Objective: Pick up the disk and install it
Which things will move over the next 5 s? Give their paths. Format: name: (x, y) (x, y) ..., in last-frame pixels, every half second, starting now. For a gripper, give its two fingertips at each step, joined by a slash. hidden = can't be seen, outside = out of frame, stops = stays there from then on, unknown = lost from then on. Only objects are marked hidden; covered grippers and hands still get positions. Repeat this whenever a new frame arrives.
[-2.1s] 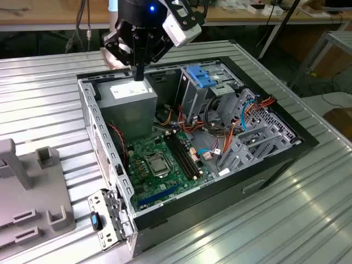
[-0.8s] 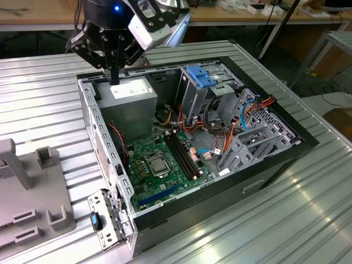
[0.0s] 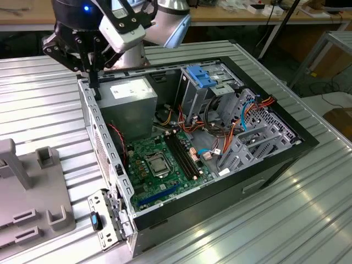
gripper: (96, 87)/(96, 87) (87, 87)/(87, 87) (75, 88)/(75, 88) (64, 90)/(64, 90) (51, 92)/(51, 92) (36, 95)/(36, 95) (20, 97)/(19, 97) outside outside outside outside

